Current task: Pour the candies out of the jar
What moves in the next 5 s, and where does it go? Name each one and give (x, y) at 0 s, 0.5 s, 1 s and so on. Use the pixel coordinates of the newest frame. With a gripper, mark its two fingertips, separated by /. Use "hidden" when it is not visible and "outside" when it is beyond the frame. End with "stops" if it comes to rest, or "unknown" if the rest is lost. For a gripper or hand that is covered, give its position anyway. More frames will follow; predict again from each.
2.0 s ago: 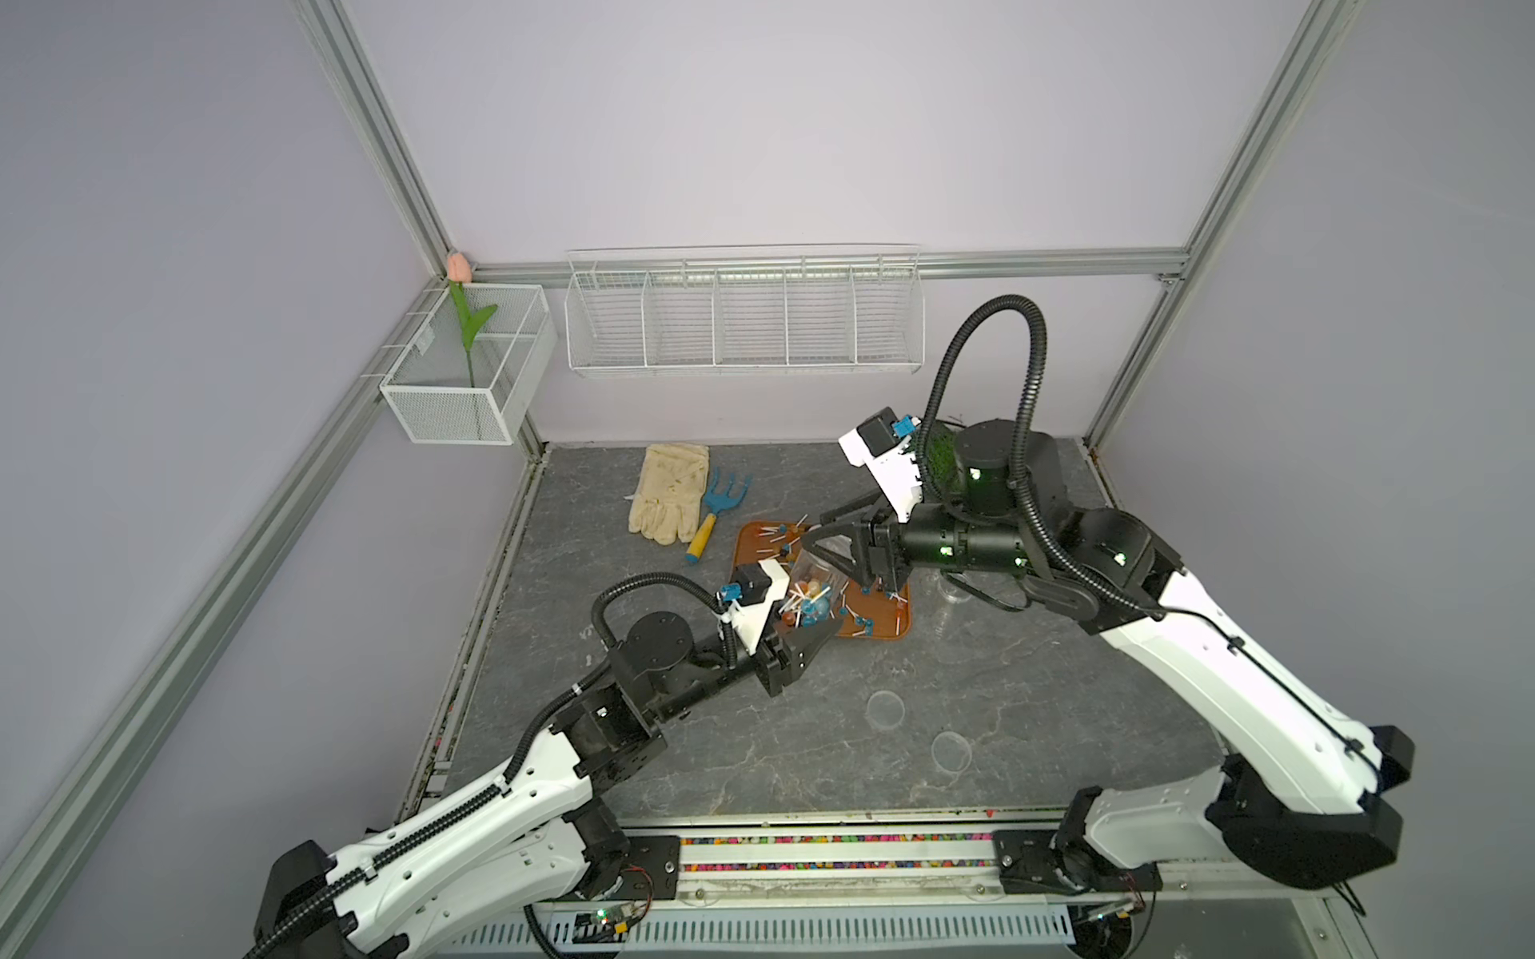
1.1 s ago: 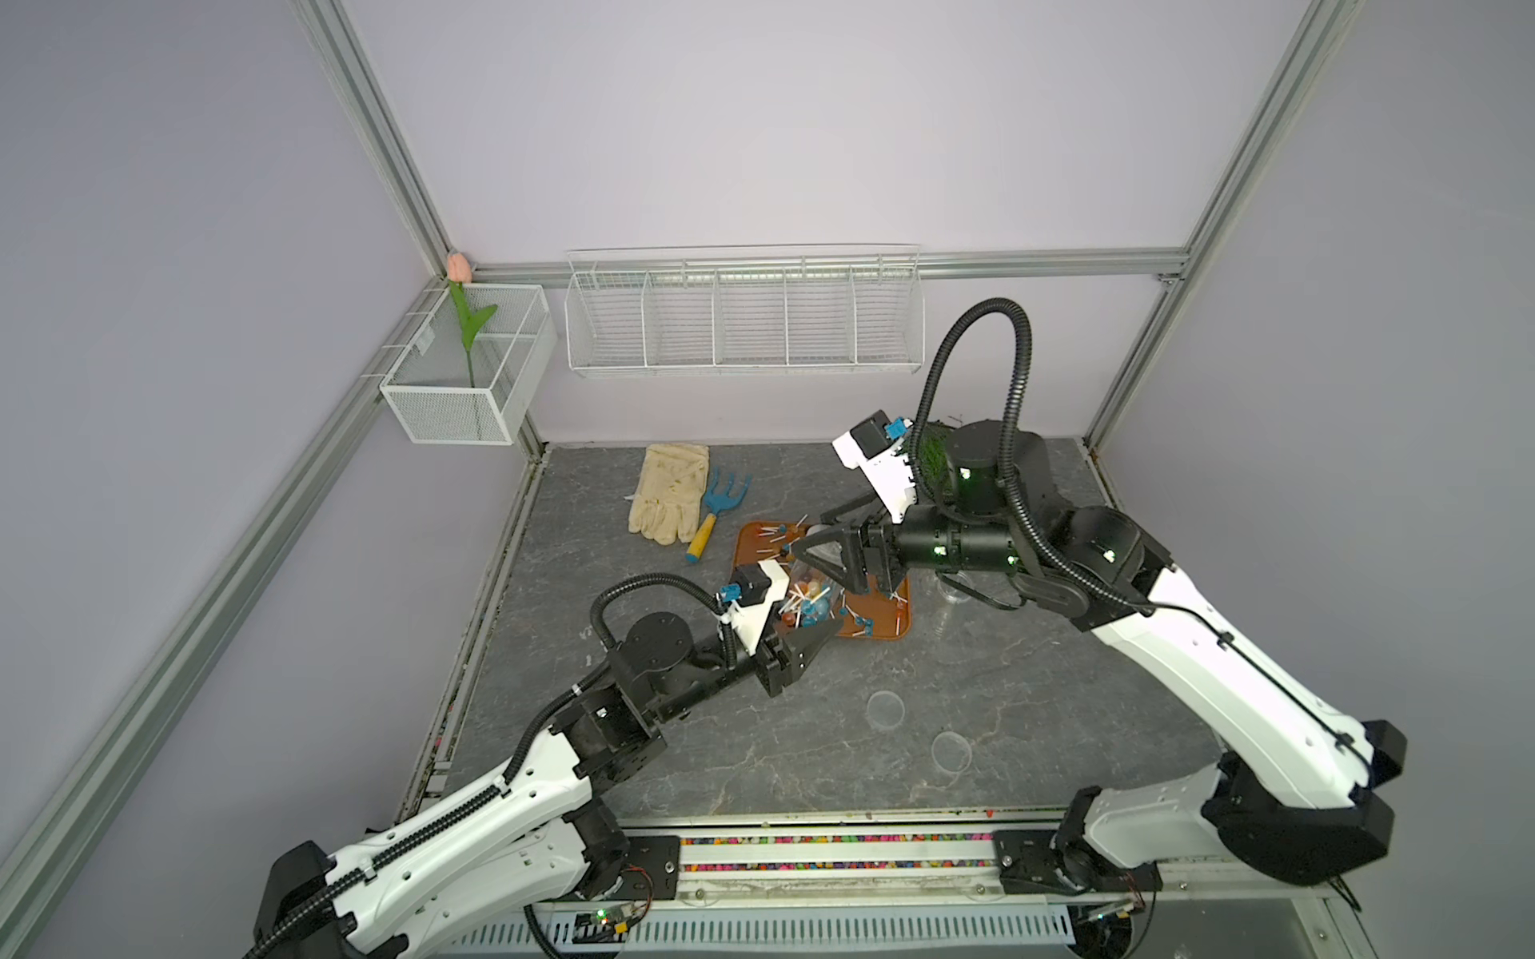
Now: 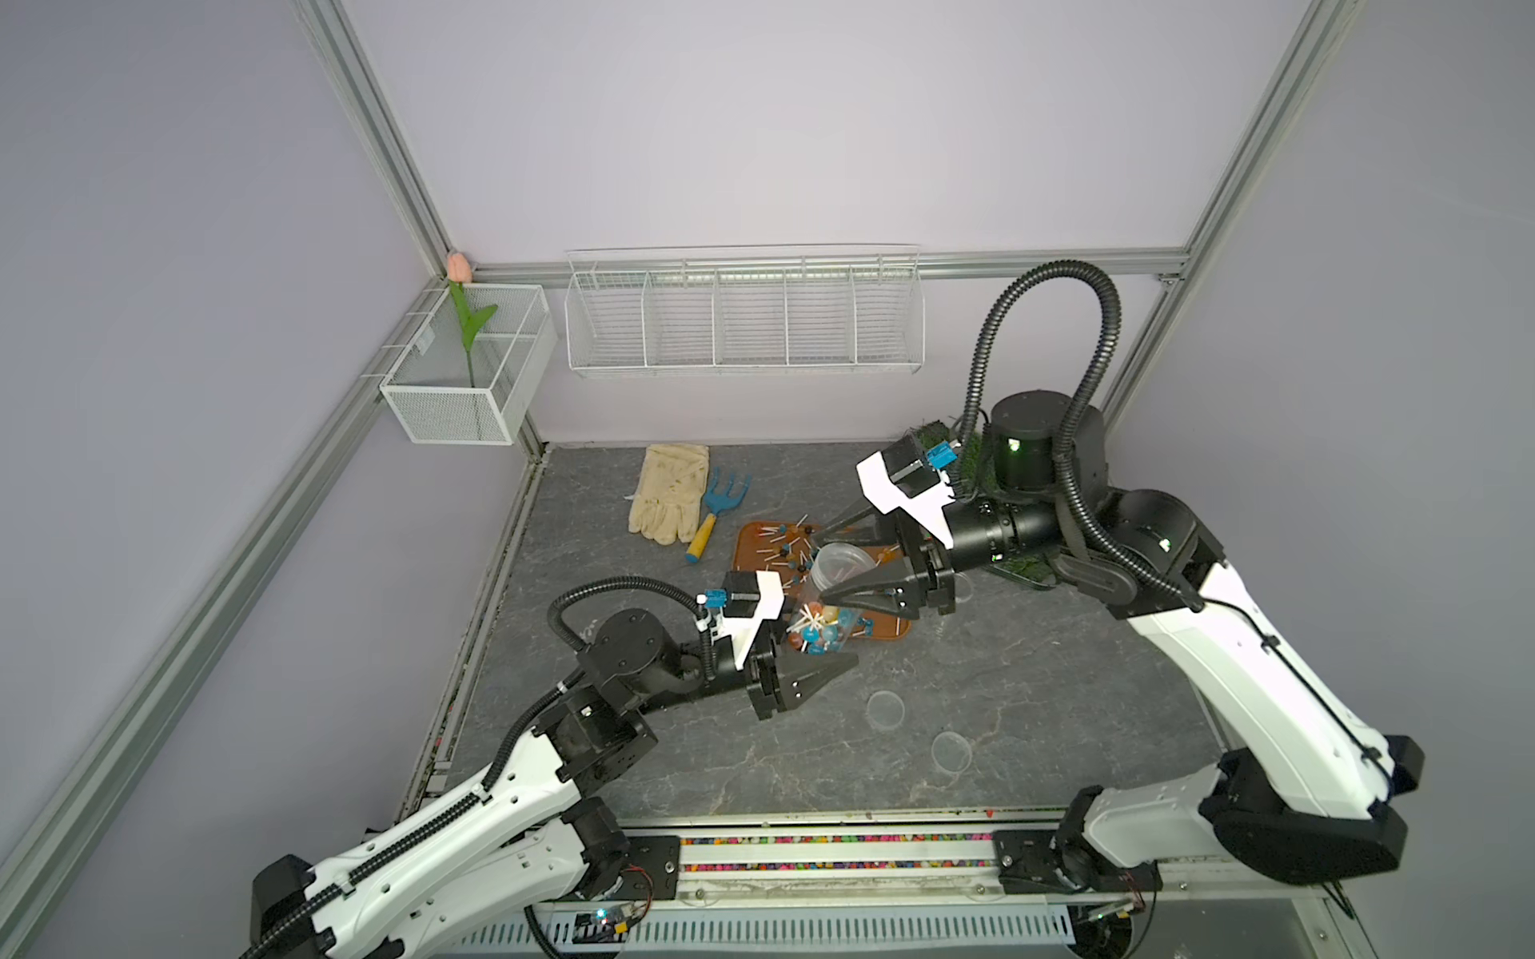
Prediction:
clear plastic jar: (828, 599) (830, 600) (830, 594) (829, 587) (822, 577) (820, 571) (821, 572) (825, 588) (811, 600) (777, 606) (770, 607)
clear round jar lid: (842, 566) (846, 566) (844, 558) (844, 551) (834, 539) (832, 532) (833, 532) (845, 531) (854, 531) (861, 534) (839, 597)
colorful lollipop candies: (815, 626) (818, 627) (818, 620) (815, 613) (813, 601) (813, 592) (813, 593) (815, 610) (800, 623) (767, 632) (759, 633)
robot's left gripper: (841, 611)/(854, 655) (846, 611)/(857, 656) (846, 603)/(859, 647) (842, 597)/(857, 638) (833, 589)/(853, 626) (828, 580)/(851, 615) (826, 580)/(849, 615) (823, 587)/(845, 624) (833, 608)/(850, 647) (791, 614)/(811, 654) (773, 616)/(795, 655)
robot's right gripper: (818, 599)/(812, 546) (823, 602)/(814, 549) (819, 594)/(813, 536) (818, 612)/(809, 521) (848, 531)/(875, 459) (817, 538)/(862, 497) (809, 530)/(832, 509) (807, 546)/(822, 511) (837, 556)/(833, 511) (834, 546)/(841, 506) (829, 614)/(841, 582)

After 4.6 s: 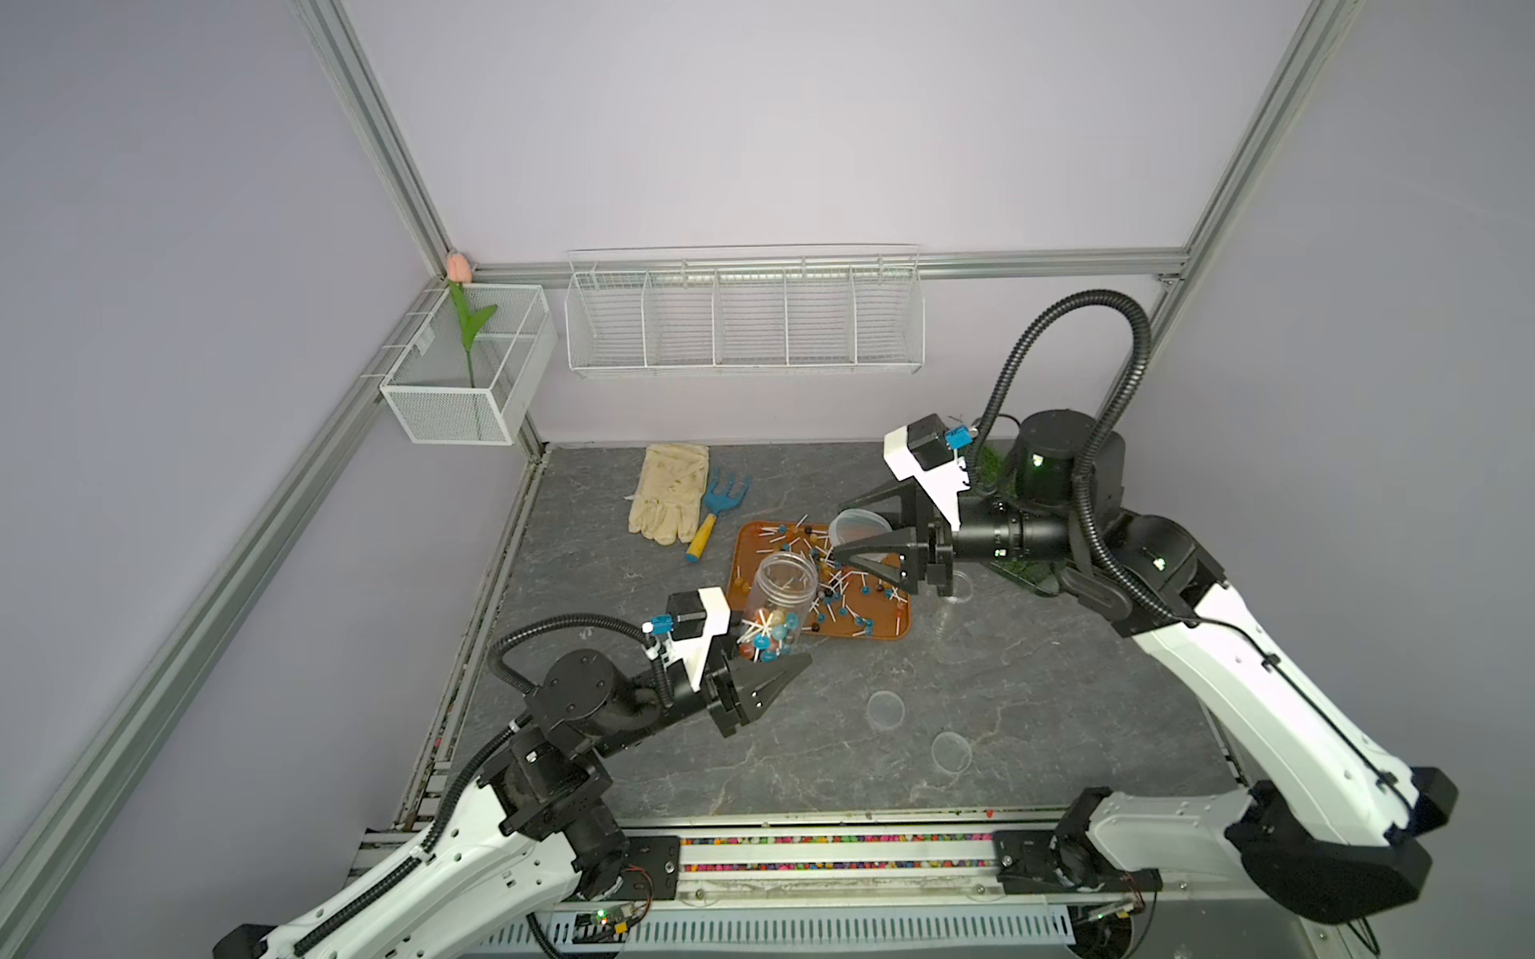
clear round jar lid: (861, 535) (836, 607) (811, 678) (805, 687) stops
colorful lollipop candies: (765, 633) (758, 633) (751, 633) (756, 628) (762, 624) (767, 616) (772, 613) (781, 615) (792, 600) (801, 587) hidden
robot's left gripper: (788, 614)/(808, 654) (774, 616)/(796, 655) (772, 614)/(794, 654) (778, 612)/(801, 650) (781, 611)/(804, 649) (777, 602)/(803, 633) (773, 623)/(799, 638) (774, 638)/(801, 650) (768, 626)/(795, 641) (751, 607)/(775, 628) (746, 599)/(761, 628)
robot's right gripper: (835, 550)/(842, 511) (827, 618)/(840, 587) (787, 676)/(804, 650) (775, 698)/(795, 675) (771, 697)/(800, 668) (796, 637)/(833, 604) (881, 607)/(926, 580) (907, 617)/(953, 591) (917, 631)/(963, 607) (923, 646)/(968, 622) (931, 659)/(975, 634)

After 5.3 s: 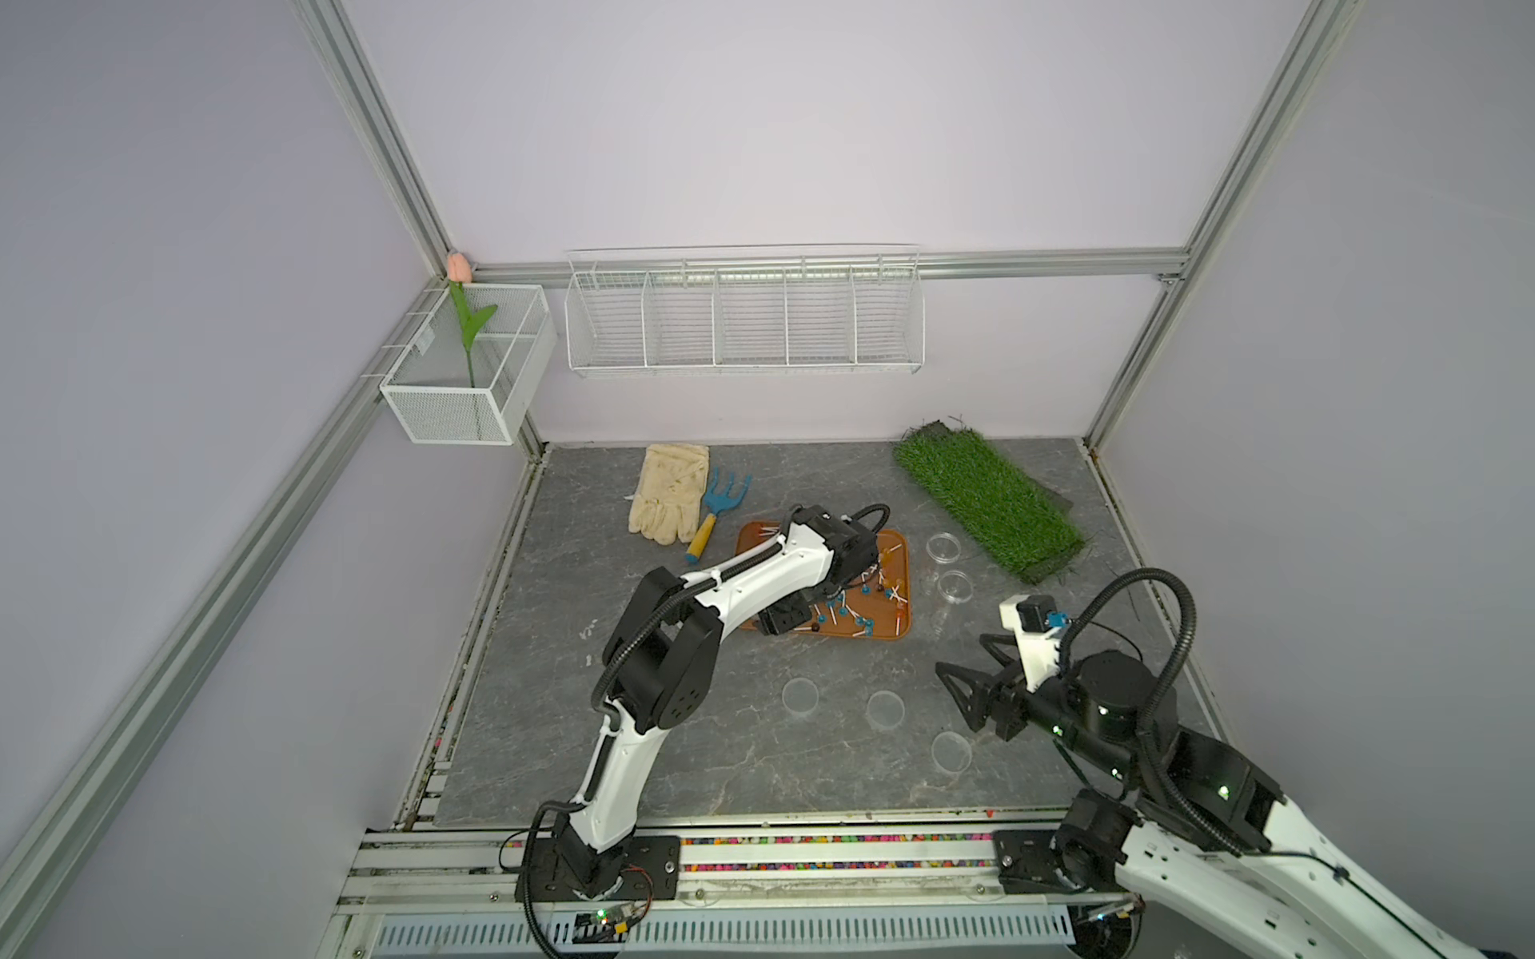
robot's left gripper: (744, 592)/(757, 624) (781, 589)/(790, 622) (793, 591)/(798, 625) (769, 590)/(786, 621) (768, 589)/(796, 617) (754, 588)/(785, 615) (775, 595)/(802, 627) (789, 588)/(815, 621) stops
robot's right gripper: (938, 663)/(982, 639) (935, 665)/(979, 644) (937, 663)/(983, 644) (944, 648)/(991, 631) (925, 581)/(974, 563) (881, 522)/(913, 497) (843, 555)/(856, 541) (838, 557)/(844, 551) (838, 555)/(839, 554) (843, 553)/(862, 536) (834, 558)/(846, 546)

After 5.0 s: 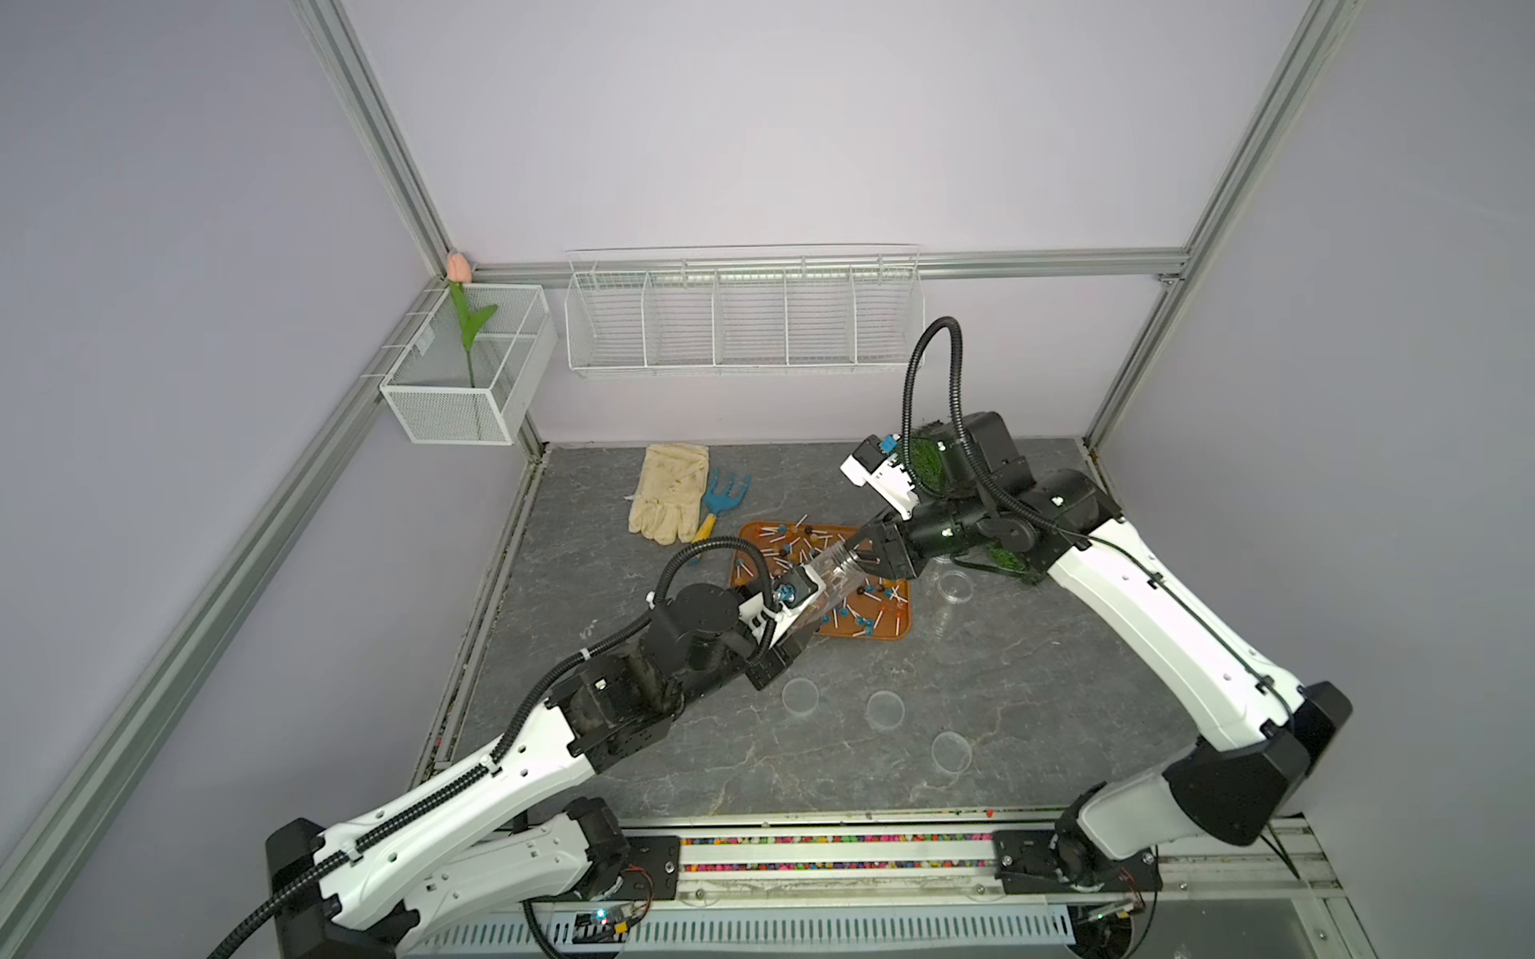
clear plastic jar: (820, 583) (823, 556) (913, 479) (928, 507) (931, 520) stops
robot's left gripper: (791, 587)/(817, 621) (758, 559)/(816, 616) (693, 579)/(762, 621) (695, 595)/(763, 634) (700, 595)/(767, 633) (635, 582)/(712, 591) (544, 611)/(609, 589) (562, 581)/(624, 564) stops
robot's right gripper: (833, 557)/(841, 549) (846, 537)/(848, 536) (934, 467)/(936, 466) (945, 497)/(947, 497) (939, 513)/(950, 509) (944, 482)/(998, 468) (1033, 550)/(1091, 558) (1005, 584)/(1055, 590) (1006, 570)/(1058, 575) stops

